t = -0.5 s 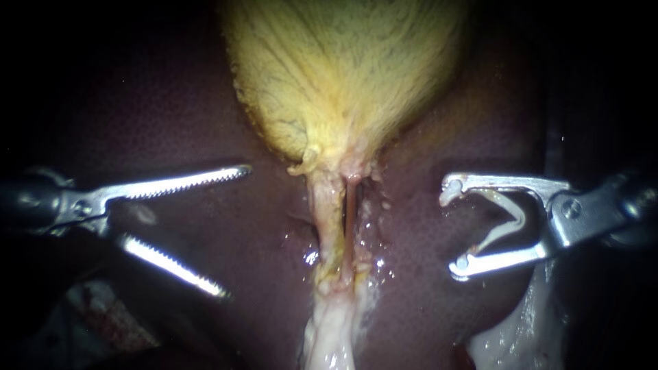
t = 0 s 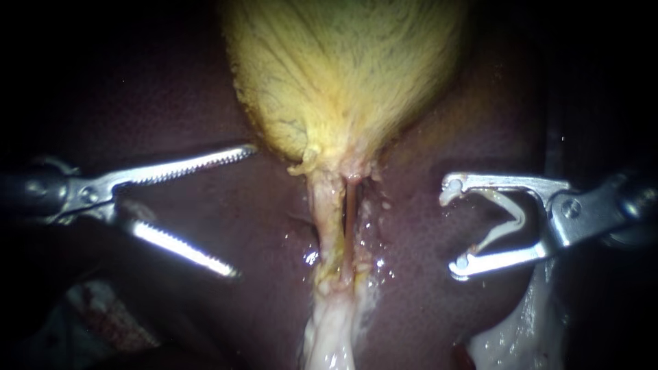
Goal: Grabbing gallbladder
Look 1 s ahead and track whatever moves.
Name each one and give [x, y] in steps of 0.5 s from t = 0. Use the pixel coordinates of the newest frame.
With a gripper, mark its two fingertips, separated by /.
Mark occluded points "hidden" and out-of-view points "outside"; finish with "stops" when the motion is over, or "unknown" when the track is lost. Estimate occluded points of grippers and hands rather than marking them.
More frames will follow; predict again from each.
left gripper: [255, 149]/[240, 275] [300, 132]/[295, 251] [314, 140]/[324, 212]

